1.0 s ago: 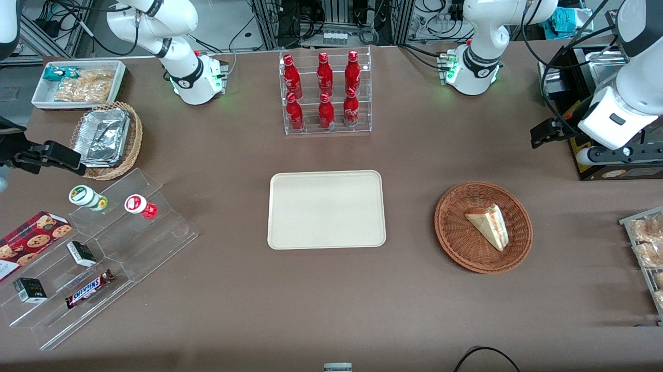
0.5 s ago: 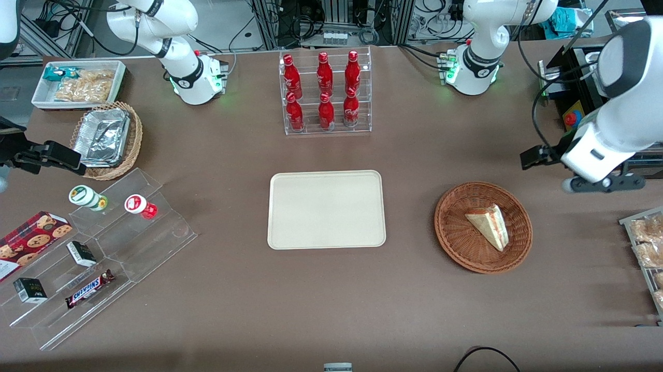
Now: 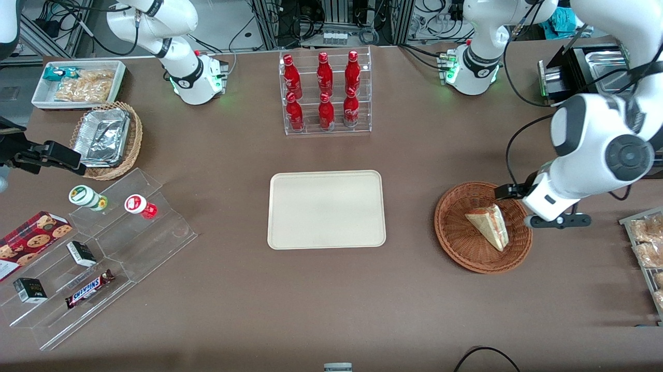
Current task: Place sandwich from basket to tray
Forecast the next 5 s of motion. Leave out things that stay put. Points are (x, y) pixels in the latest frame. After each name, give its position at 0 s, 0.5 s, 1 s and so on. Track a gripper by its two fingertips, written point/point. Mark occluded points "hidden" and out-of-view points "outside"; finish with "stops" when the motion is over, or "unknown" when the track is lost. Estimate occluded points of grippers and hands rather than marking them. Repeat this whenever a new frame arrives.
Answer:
wedge sandwich: (489, 225) (489, 225) (489, 225) (489, 225) (481, 222) (423, 231) (362, 222) (333, 213) (328, 210) stops
gripper: (500, 197)/(533, 196) (491, 212)/(518, 201) (488, 225)/(504, 204) (482, 225)/(494, 206) (483, 216)/(490, 210) (423, 219)/(428, 217) (356, 208)/(361, 207) (324, 195)/(329, 195) (328, 198)/(332, 198) (320, 197)/(334, 196) (318, 190)/(348, 186)

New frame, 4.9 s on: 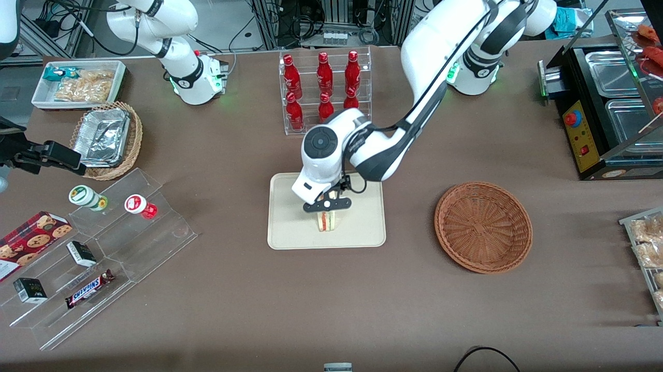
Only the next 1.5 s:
gripper: (312, 195)/(340, 191) (350, 193)/(382, 184) (417, 202)/(450, 192) (484, 173)/(520, 168)

